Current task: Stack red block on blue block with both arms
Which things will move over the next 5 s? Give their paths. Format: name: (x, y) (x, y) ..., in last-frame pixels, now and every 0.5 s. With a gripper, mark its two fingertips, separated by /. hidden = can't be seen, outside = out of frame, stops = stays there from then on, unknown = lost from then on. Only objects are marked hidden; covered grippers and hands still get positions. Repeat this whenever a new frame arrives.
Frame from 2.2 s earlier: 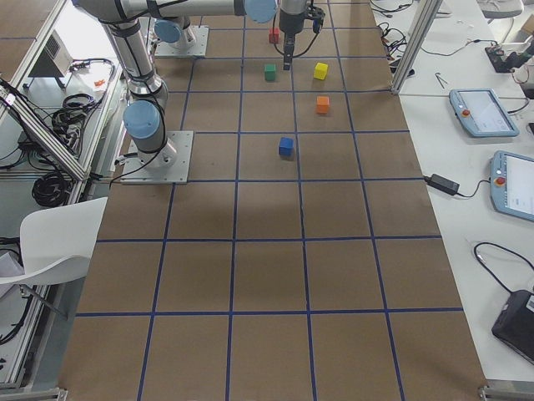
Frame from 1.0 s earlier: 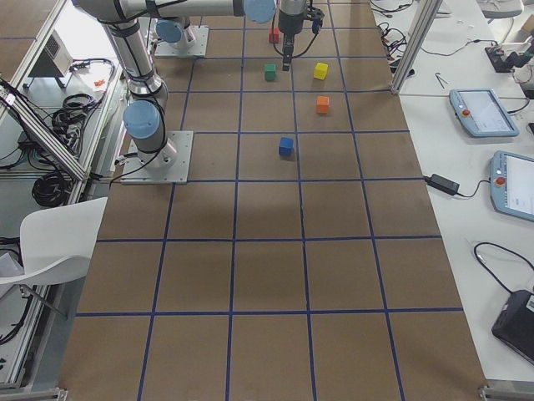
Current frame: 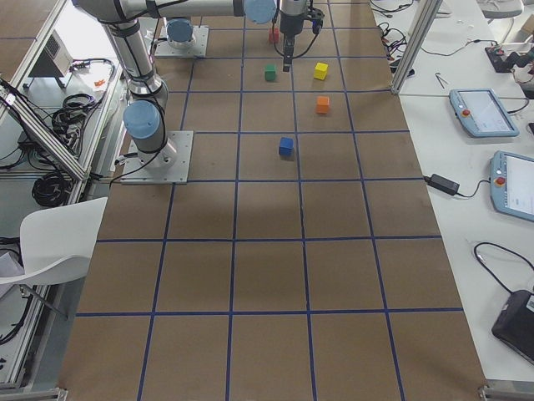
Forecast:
red block: (274, 36) (274, 36) (274, 36) hidden hidden hidden (279, 74) (278, 81) (278, 91) stops
robot's left gripper: (276, 13)/(273, 23) (272, 22)/(270, 32) (273, 26)/(271, 36) (275, 26)/(274, 33) (285, 20)/(284, 26) (288, 35)/(288, 42) (279, 60)/(279, 67) (276, 78)/(276, 85) (276, 87)/(276, 95) (279, 75)/(279, 89) (286, 41)/(288, 54)

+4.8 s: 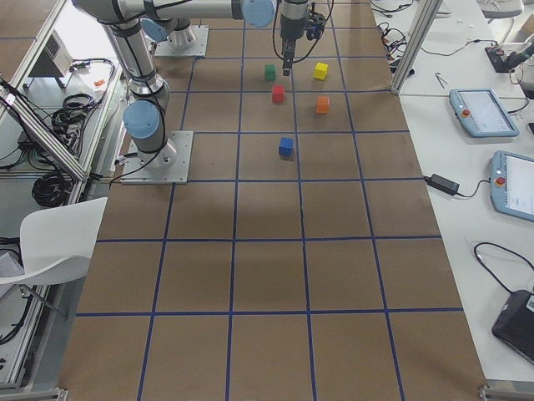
robot's left gripper: (284, 54)/(285, 67) (287, 33)/(289, 45) (289, 33)/(292, 45) (292, 2)/(294, 12) outside outside outside stops
robot's right gripper: (288, 60)/(286, 76) (287, 60)/(285, 76) (287, 60)/(285, 76) (284, 61)/(282, 78) (284, 60)/(281, 76) (278, 68)/(275, 84) (279, 74)/(276, 89) (278, 79)/(276, 93) (278, 86)/(276, 99) (279, 89)/(278, 97) (288, 83)/(286, 92)

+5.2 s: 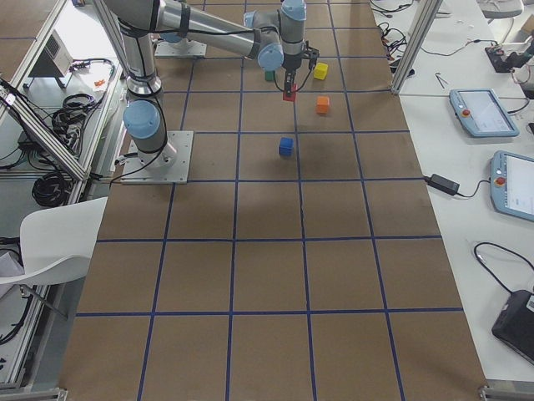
red block: (290, 93) (289, 107) (288, 121) (288, 127) (288, 129) (286, 131) (286, 134) (286, 136) stops
robot's right gripper: (290, 88)/(288, 97) (290, 106)/(289, 115) (289, 119)/(288, 129) (289, 122)/(288, 132) (288, 125)/(287, 136) (287, 128)/(285, 138) (289, 131)/(287, 142) (288, 132)/(285, 143) (286, 134)/(284, 144) (287, 132)/(284, 145) (292, 122)/(288, 140)

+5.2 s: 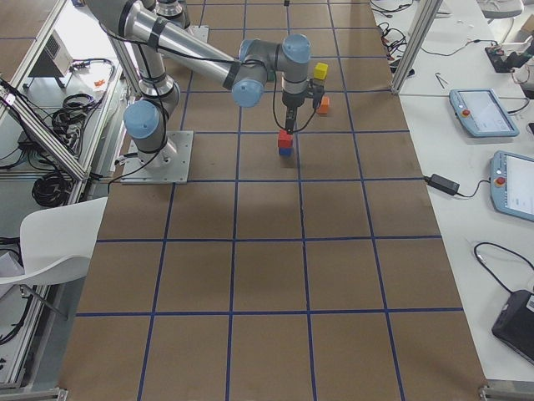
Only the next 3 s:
robot's right gripper: (294, 111)/(290, 129) (289, 87)/(287, 106) (279, 61)/(278, 80) (273, 48)/(273, 67) (266, 35)/(266, 54) (270, 34)/(271, 53) (282, 44)/(284, 63)

